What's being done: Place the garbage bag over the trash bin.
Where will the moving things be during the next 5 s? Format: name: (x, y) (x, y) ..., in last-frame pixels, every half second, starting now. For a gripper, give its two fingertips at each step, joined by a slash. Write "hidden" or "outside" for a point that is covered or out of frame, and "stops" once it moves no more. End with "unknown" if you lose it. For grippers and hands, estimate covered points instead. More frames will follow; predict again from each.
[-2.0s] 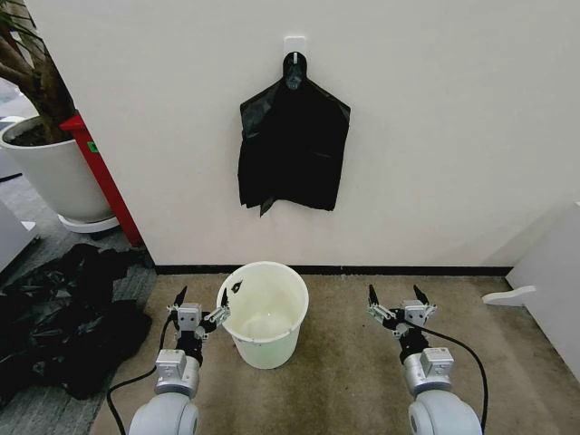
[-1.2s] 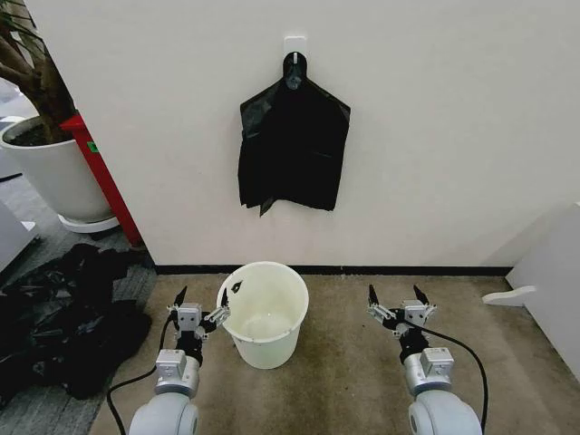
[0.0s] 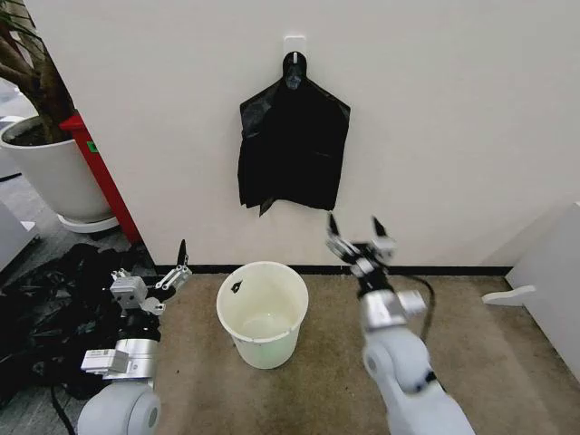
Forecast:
black garbage bag: (293, 142) (293, 142) (293, 142) (293, 142) (293, 142) (293, 142) (293, 142) (292, 143) (291, 144) (287, 145) (281, 150)
robot's left gripper: (136, 246)/(181, 243) (132, 251)/(177, 247) (131, 253)/(176, 248) (135, 255)/(180, 251) (135, 262)/(180, 258) (139, 264)/(184, 261) (141, 267)/(186, 263) (138, 268)/(183, 264) (135, 272)/(180, 268) stops
robot's right gripper: (371, 217)/(334, 216) (313, 130)/(293, 112) (309, 99)/(300, 68) (312, 99)/(303, 76) (306, 91)/(297, 70) (295, 94)/(285, 74) (297, 75)/(293, 66) (288, 80)/(288, 80) (270, 112)/(270, 112) (256, 133)/(255, 133) (256, 162)/(256, 162)

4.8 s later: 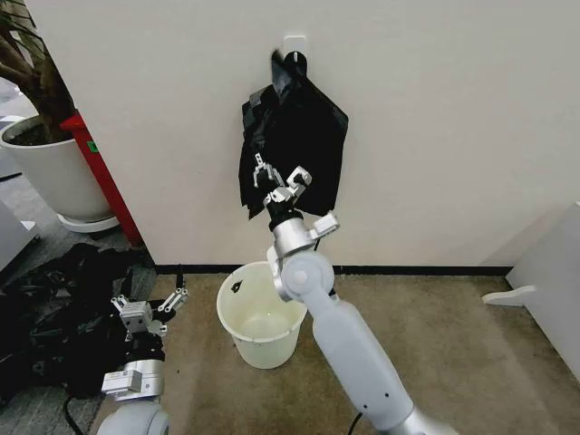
black garbage bag: (284, 146) (278, 157) (276, 161) (275, 162) (275, 164) (275, 166) (282, 161) (289, 156) (293, 153) stops
robot's left gripper: (132, 272)/(178, 267) (127, 264)/(173, 259) (121, 252)/(166, 247) (119, 252)/(164, 247) (119, 251)/(164, 245) (120, 250)/(164, 245) (120, 250)/(164, 244) (125, 251)/(169, 246) (119, 252)/(164, 247) (120, 249)/(164, 244) (162, 195)/(204, 210)
robot's right gripper: (255, 144)/(255, 144) (255, 189)/(255, 189) (255, 212)/(255, 212) (252, 229)/(252, 229) (252, 243)/(252, 243) (254, 244)/(254, 244) (281, 254)/(266, 261) (338, 204)/(304, 209) (325, 176)/(299, 182) (317, 174)/(311, 175) (292, 158)/(292, 158)

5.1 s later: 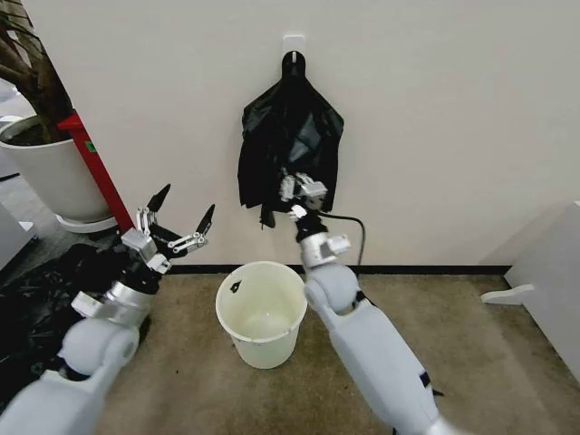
black garbage bag: (291, 150) (290, 150) (293, 150) (297, 150) (298, 150) (297, 150) (296, 150) (295, 150) (293, 156) (291, 193) (288, 224)
robot's left gripper: (168, 188)/(209, 207) (186, 139)/(223, 166) (211, 143)/(241, 174) (244, 155)/(272, 186) (270, 138)/(294, 172) (289, 149)/(306, 186) (290, 155)/(301, 180) (278, 163)/(281, 168) (253, 165)/(253, 165) (245, 180)/(245, 180) (233, 186)/(233, 186)
robot's right gripper: (283, 155)/(283, 155) (270, 149)/(270, 149) (289, 148)/(288, 148) (308, 157)/(308, 157) (318, 149)/(318, 149) (317, 148)/(316, 148) (314, 148)/(314, 148) (318, 154)/(318, 154) (323, 166)/(323, 166) (334, 189)/(334, 189) (335, 214)/(335, 214)

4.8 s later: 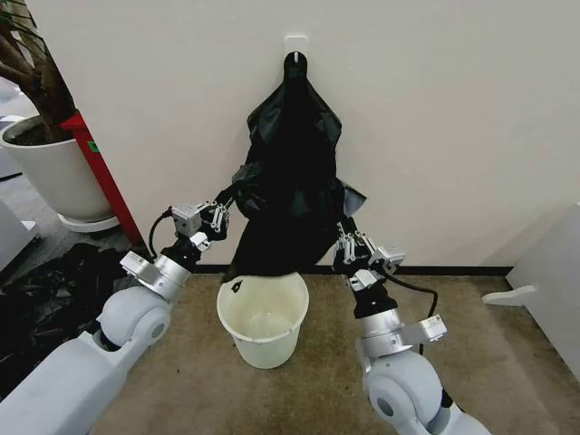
black garbage bag: (290, 216) (284, 237) (279, 258) (271, 277) (259, 292) (253, 307) (255, 318) (257, 324) (261, 328) stops
robot's left gripper: (234, 186)/(234, 186) (240, 203)/(240, 203) (239, 243)/(239, 243) (219, 276)/(219, 276) (200, 301)/(200, 301) (193, 315)/(193, 315) (190, 322)/(190, 322) (199, 330)/(199, 330) (193, 324)/(199, 326) (174, 312)/(202, 320) (165, 303)/(204, 319)
robot's right gripper: (339, 208)/(339, 208) (324, 220)/(324, 220) (314, 258)/(314, 258) (299, 294)/(299, 294) (300, 310)/(300, 310) (301, 337)/(301, 337) (309, 343)/(309, 343) (311, 340)/(311, 340) (316, 338)/(307, 341) (326, 342)/(297, 352) (331, 316)/(291, 329)

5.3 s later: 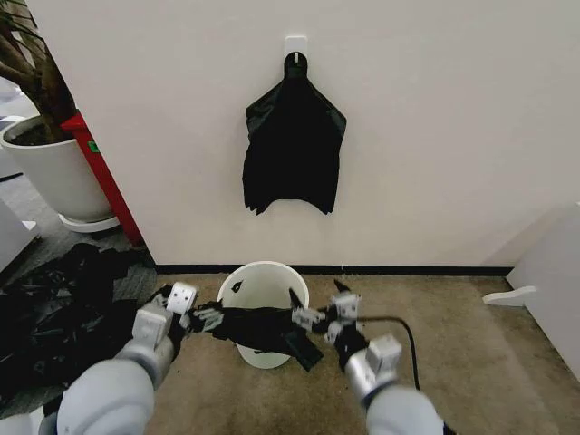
black garbage bag: (262, 332) (264, 329) (266, 327) (271, 328) (273, 326) (273, 321) (270, 319) (264, 321) stops
white trash bin: (263, 314) (265, 312) (266, 311) (274, 309) (283, 309) (292, 311) (296, 312) (292, 314) stops
robot's left gripper: (180, 287)/(220, 298) (166, 244)/(203, 241) (149, 241)/(185, 235) (153, 244)/(189, 239) (153, 244)/(188, 238) (159, 253)/(194, 248) (165, 261)/(200, 256) (171, 257)/(205, 252) (159, 261)/(193, 252) (145, 268)/(178, 258) (143, 272)/(176, 260)
robot's right gripper: (330, 280)/(292, 289) (312, 261)/(284, 270) (312, 265)/(293, 274) (304, 280)/(300, 281) (334, 295)/(333, 295) (334, 303)/(333, 302) (336, 314)/(331, 309) (343, 284)/(318, 277) (313, 273)/(279, 282) (267, 283)/(233, 301) (266, 292)/(242, 305)

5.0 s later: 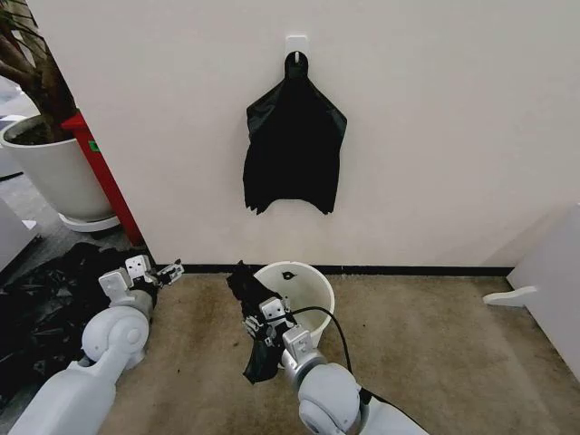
black garbage bag: (262, 320) (262, 316) (266, 311) (267, 311) (267, 311) (266, 312) (264, 311) (259, 311) (243, 301) (231, 290) (229, 288)
white trash bin: (292, 314) (292, 314) (292, 314) (292, 314) (292, 314) (292, 314) (290, 314) (287, 313) (274, 300) (262, 291) (256, 293)
robot's left gripper: (143, 272)/(176, 260) (161, 282)/(193, 271) (217, 300)/(244, 288) (225, 303)/(252, 291) (223, 296)/(251, 287) (235, 305)/(264, 295) (242, 305)/(261, 300) (247, 303)/(250, 302) (229, 280)/(230, 280) (228, 263)/(229, 263) (229, 259)/(230, 260)
robot's right gripper: (266, 292)/(242, 305) (265, 292)/(261, 294) (278, 290)/(278, 290) (276, 288)/(276, 288) (279, 286)/(278, 286) (274, 286)/(274, 286) (272, 288)/(272, 288) (271, 290)/(270, 290) (269, 280)/(249, 287) (270, 276)/(235, 289) (262, 276)/(244, 278)

